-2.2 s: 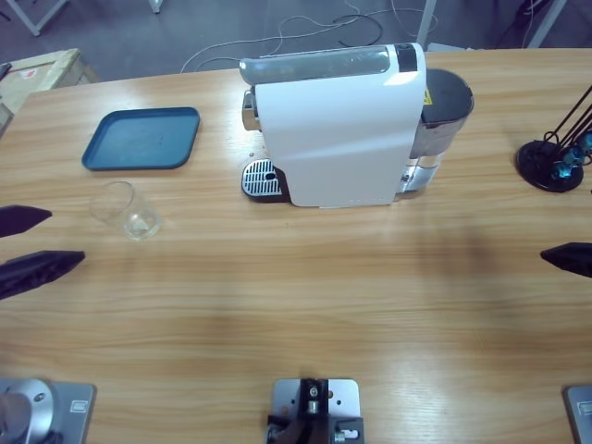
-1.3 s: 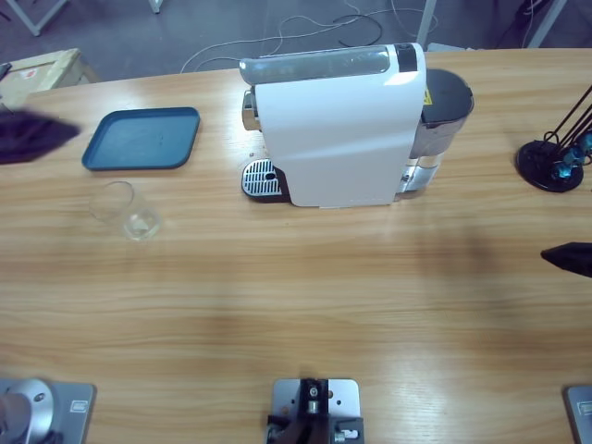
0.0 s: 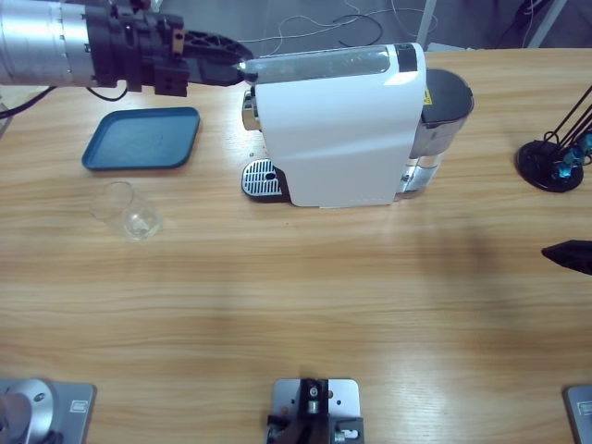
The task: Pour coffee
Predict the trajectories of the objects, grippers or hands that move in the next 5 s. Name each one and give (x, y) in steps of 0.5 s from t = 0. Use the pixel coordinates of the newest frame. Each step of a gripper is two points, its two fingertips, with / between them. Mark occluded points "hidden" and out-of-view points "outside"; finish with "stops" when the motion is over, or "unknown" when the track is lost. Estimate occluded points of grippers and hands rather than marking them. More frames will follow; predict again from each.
silver coffee machine lid: (314, 64) (340, 50) (366, 36) (382, 28) stops
purple coffee capsule: hidden hidden hidden hidden hidden hidden hidden (435, 24) (249, 22) (264, 35) (277, 44)
left gripper: (253, 55)/(257, 76) (186, 91)/(204, 121) (118, 127)/(151, 166) (75, 146)/(121, 193) (70, 140)/(124, 192) (70, 139)/(125, 189) (70, 142)/(124, 191) (70, 146)/(123, 194) (72, 147)/(124, 196) stops
right gripper: (541, 251)/(590, 190) outside outside outside outside outside outside (430, 53)/(444, 14) (256, 45)/(258, 13) (264, 57)/(269, 27) (277, 67)/(281, 39)

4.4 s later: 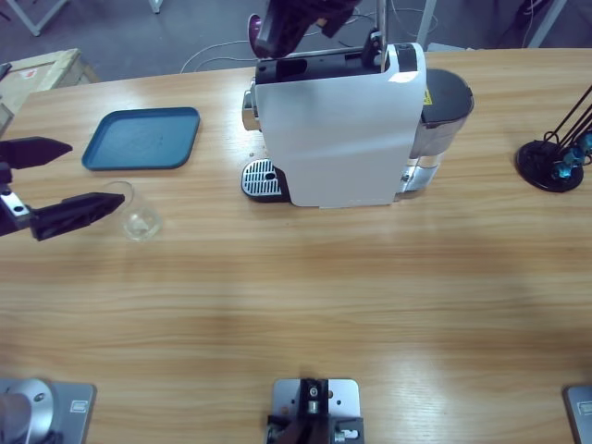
silver coffee machine lid: (382, 28) (382, 28) (382, 28) (382, 28) (382, 28) (382, 28) (380, 27) (359, 34) (312, 51) (312, 60) (314, 65)
purple coffee capsule: (261, 33) (275, 43) (283, 48) hidden hidden hidden hidden hidden hidden hidden hidden
left gripper: (73, 148)/(125, 197) (74, 150)/(126, 199) (76, 152)/(128, 200) (77, 151)/(130, 200) (79, 151)/(132, 199) (78, 146)/(131, 195) (74, 140)/(127, 189) (68, 136)/(121, 184) (65, 135)/(117, 182) (65, 135)/(117, 182) (55, 146)/(111, 182)
right gripper: (262, 55)/(266, 25) (275, 65)/(279, 37) (279, 74)/(283, 43) (271, 82)/(274, 41) (263, 89)/(266, 39) (367, 73)/(367, 42) (500, 13)/(523, 0) outside (263, 52)/(252, 33) (267, 67)/(262, 49) (290, 74)/(293, 44)

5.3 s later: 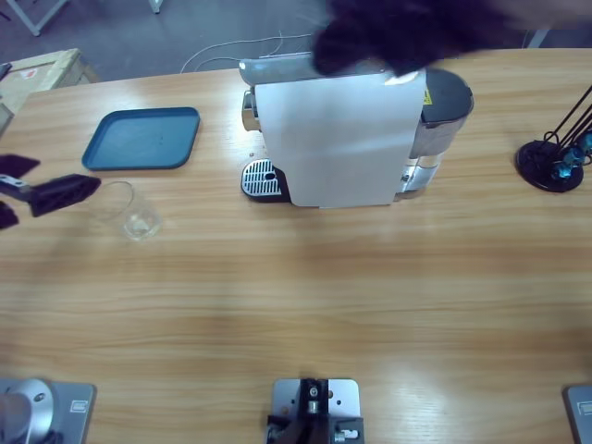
clear glass cup: (126, 211) (126, 211) (123, 211) (122, 209) (126, 203) (158, 186) (208, 164) (243, 155) (247, 159) stops
left gripper: (40, 162)/(101, 181) (95, 217)/(131, 221) (116, 215)/(145, 216) (124, 218)/(150, 217) (127, 219)/(154, 216) (157, 199)/(183, 204) (206, 166)/(226, 187) (240, 151)/(258, 182) (245, 153)/(265, 191) (231, 154)/(256, 196) (191, 156)/(221, 197)
right gripper: (318, 70)/(335, 23) (445, 167)/(530, 108) (453, 180)/(537, 121) (460, 186)/(543, 127) (462, 187)/(546, 129) (485, 192)/(559, 140) (522, 200)/(579, 156) (544, 205)/(590, 166) (543, 205)/(590, 166) (523, 177)/(568, 142) (476, 110)/(512, 83)

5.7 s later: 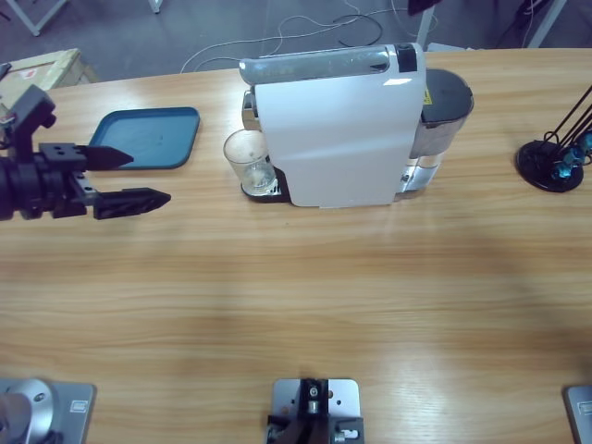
left gripper: (134, 159)/(171, 197) (137, 159)/(174, 197) (140, 159)/(177, 196) (141, 160)/(178, 196) (141, 159)/(178, 195) (141, 159)/(178, 195) (140, 160)/(177, 196) (139, 160)/(176, 197) (134, 164)/(170, 200) (123, 175)/(160, 215) (117, 177)/(157, 222)
right gripper: (410, 15)/(433, 0) (405, 30)/(441, 7) (401, 43)/(448, 13) (400, 43)/(447, 15) (396, 46)/(443, 19) (396, 54)/(450, 28) (399, 44)/(468, 16) (404, 41)/(484, 10) (431, 96)/(507, 56) (499, 235)/(565, 182) (514, 239)/(577, 188)

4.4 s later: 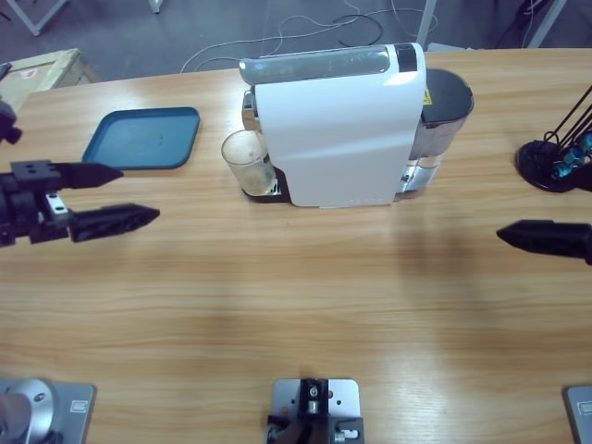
clear glass cup: (248, 162) (248, 162) (248, 163) (247, 163) (247, 163) (247, 163) (247, 163) (247, 163) (247, 163) (247, 163) (215, 151)
left gripper: (124, 174)/(160, 213) (118, 177)/(158, 222) (116, 176)/(155, 220) (116, 176)/(155, 220) (117, 177)/(158, 222) (140, 163)/(178, 208) (167, 146)/(203, 191) (192, 138)/(225, 182) (214, 137)/(244, 177) (237, 135)/(264, 173) (207, 128)/(236, 157)
right gripper: (496, 232)/(564, 179) (511, 241)/(573, 190) (523, 234)/(586, 183) (515, 239)/(576, 185) (513, 239)/(574, 185) (511, 239)/(572, 186) (508, 240)/(570, 187) (502, 243)/(563, 190) (493, 247)/(552, 195) (485, 252)/(541, 199) (482, 254)/(538, 201)

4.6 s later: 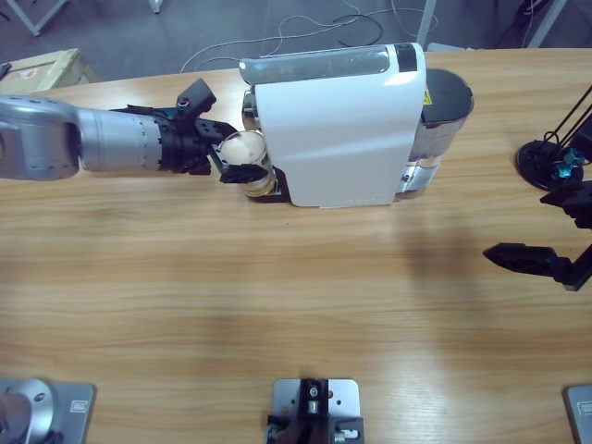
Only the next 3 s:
clear glass cup: (247, 163) (207, 148) (166, 134) (134, 122) stops
left gripper: (241, 135)/(268, 172) (199, 126)/(228, 154) (156, 117)/(188, 135) (123, 109)/(155, 120) (126, 108)/(155, 117) (128, 111)/(157, 122) (75, 101)/(119, 112)
right gripper: (483, 253)/(539, 200) (482, 254)/(538, 201) (480, 255)/(537, 202) (478, 257)/(534, 204) (474, 261)/(529, 209) (472, 263)/(526, 211) (478, 257)/(534, 204)

